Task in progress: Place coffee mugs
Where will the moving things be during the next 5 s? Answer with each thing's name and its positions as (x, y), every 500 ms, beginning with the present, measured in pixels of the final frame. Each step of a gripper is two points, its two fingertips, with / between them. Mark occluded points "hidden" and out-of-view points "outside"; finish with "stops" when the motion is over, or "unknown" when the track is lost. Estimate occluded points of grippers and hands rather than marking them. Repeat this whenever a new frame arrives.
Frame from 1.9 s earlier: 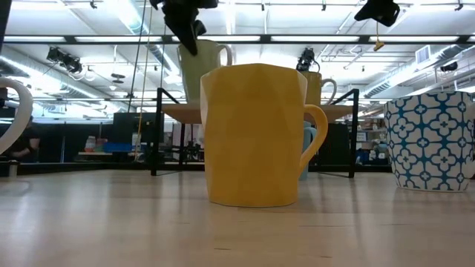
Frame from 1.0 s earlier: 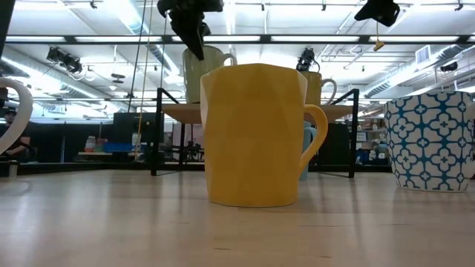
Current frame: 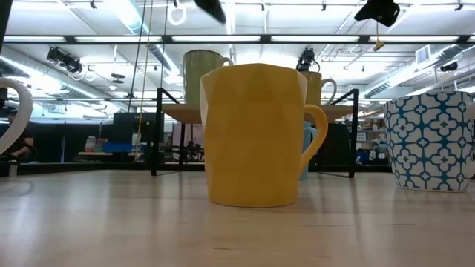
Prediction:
light green mug: (204, 78) (204, 78) (204, 78) (207, 78) (218, 80) (222, 81) (224, 83) (226, 85) hidden hidden hidden
robot's left gripper: (225, 21)/(224, 18) (177, 17)/(176, 10) (155, 70)/(152, 70) (182, 76)/(184, 77) (198, 76)/(202, 76) (195, 75)/(198, 72) (216, 64)/(222, 62) (223, 63)/(230, 60) (227, 70)/(234, 68) (229, 67)/(236, 65) (189, 37)/(195, 30)

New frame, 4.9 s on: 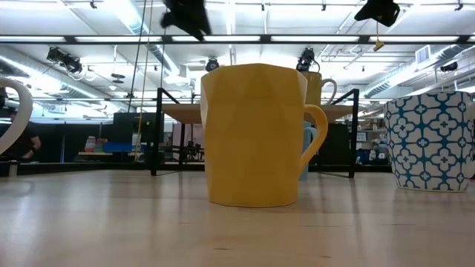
dark green mug with white handle: (6, 118) (6, 118) (6, 118) (6, 118) (6, 118) (6, 118) (6, 118) (6, 118) (18, 119) (118, 61) (184, 40)
robot's left gripper: (204, 40)/(210, 34) (118, 25)/(122, 17) outside outside outside outside outside outside outside (120, 32)/(121, 30) (180, 32)/(181, 30)

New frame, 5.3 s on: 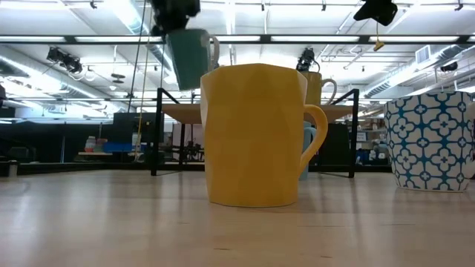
dark green mug with white handle: (191, 59) (195, 78) (196, 81) (197, 81) (197, 81) (197, 81) (197, 81) (197, 81) (197, 82) (197, 84) (197, 86)
robot's left gripper: (185, 54)/(186, 53) (188, 78)/(189, 78) (188, 80)/(190, 79) (185, 80)/(191, 79) (184, 76)/(189, 75) (182, 45)/(187, 40) (189, 28)/(192, 18) (200, 61)/(204, 56) (194, 73)/(201, 70) (195, 75)/(202, 73) (194, 76)/(201, 75)

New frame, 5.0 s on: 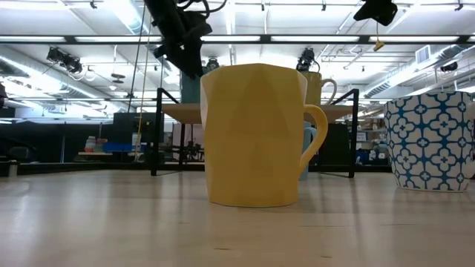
blue and white patterned mug: (433, 141) (433, 141) (433, 141) (433, 141) (433, 141) (433, 141) (433, 141) (433, 140) (439, 133) (437, 109) (409, 51)
robot's left gripper: (194, 76)/(201, 74) (194, 77)/(201, 75) (195, 74)/(203, 72) (203, 41)/(210, 31) (195, 2)/outside outside stops
robot's right gripper: outside/(356, 17) outside/(356, 17) outside/(356, 17) outside/(356, 17) (373, 16)/(369, 36) (406, 60)/(405, 77) (431, 101)/(432, 114) (433, 115)/(433, 126) (436, 134)/(436, 139) (432, 132)/(432, 133) (400, 58)/(400, 60)

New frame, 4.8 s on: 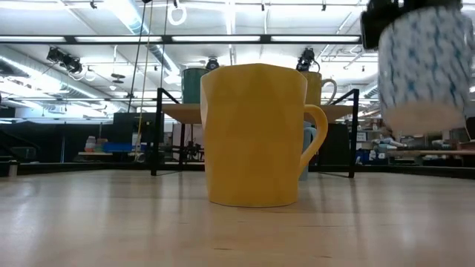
blue and white patterned mug: (427, 70) (373, 11) (338, 13) (327, 54) (326, 71) (325, 76) (324, 82) stops
robot's right gripper: (413, 89)/(413, 90) (370, 18)/(369, 20) (332, 17)/(332, 18) (320, 58)/(320, 58) (320, 68)/(320, 69) (322, 80)/(322, 81) (321, 81)/(321, 82) (316, 81)/(317, 81) (316, 80)/(316, 82) (316, 79)/(317, 81) (317, 42)/(318, 48)

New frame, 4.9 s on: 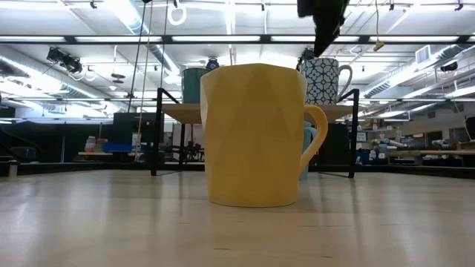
white mug with yellow dots: hidden hidden hidden hidden hidden hidden hidden (445, 132) (386, 140) (378, 141) (377, 142)
robot's right gripper: (315, 52)/(316, 56) outside outside outside outside outside outside (433, 108)/(433, 109) (379, 119)/(380, 120) (372, 122)/(376, 123) (371, 123)/(374, 123)

